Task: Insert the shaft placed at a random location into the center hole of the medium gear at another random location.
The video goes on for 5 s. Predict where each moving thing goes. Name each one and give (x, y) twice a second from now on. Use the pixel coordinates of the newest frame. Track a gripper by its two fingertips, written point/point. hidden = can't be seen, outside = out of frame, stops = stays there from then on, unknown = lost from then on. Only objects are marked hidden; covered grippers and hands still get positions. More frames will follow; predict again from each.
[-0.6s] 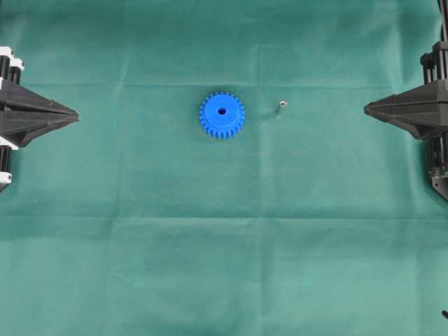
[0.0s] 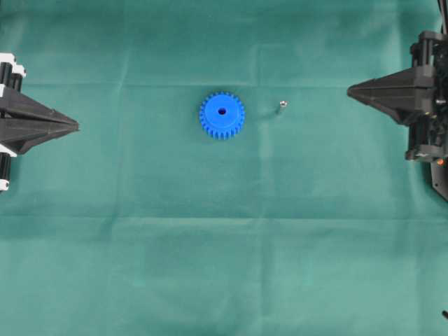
small metal shaft: (281, 108) (281, 108) (281, 108) (281, 108) (281, 107) (281, 106) (282, 97) (275, 95) (237, 101) (230, 102) (224, 103)
robot's right gripper: (343, 91)/(344, 87) (305, 113)/(311, 69) (278, 119)/(287, 82) (274, 122)/(284, 87) (277, 107)/(278, 101) (277, 105)/(279, 100) (277, 95)/(279, 89) (270, 94)/(271, 88) (230, 99)/(231, 93) (213, 99)/(215, 93) (213, 99)/(215, 93)

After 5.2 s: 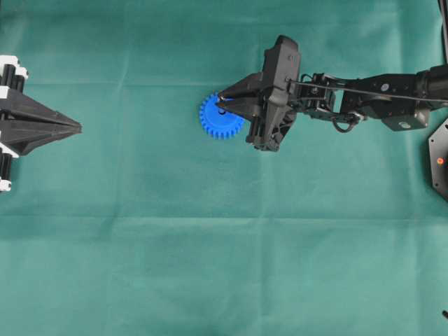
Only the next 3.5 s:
robot's right gripper: (214, 102)/(216, 96) (215, 106)/(217, 100) (216, 110)/(217, 104) (216, 110)/(217, 104) (212, 126)/(221, 88) (211, 114)/(219, 75) (223, 107)/(231, 66) (267, 113)/(275, 71)

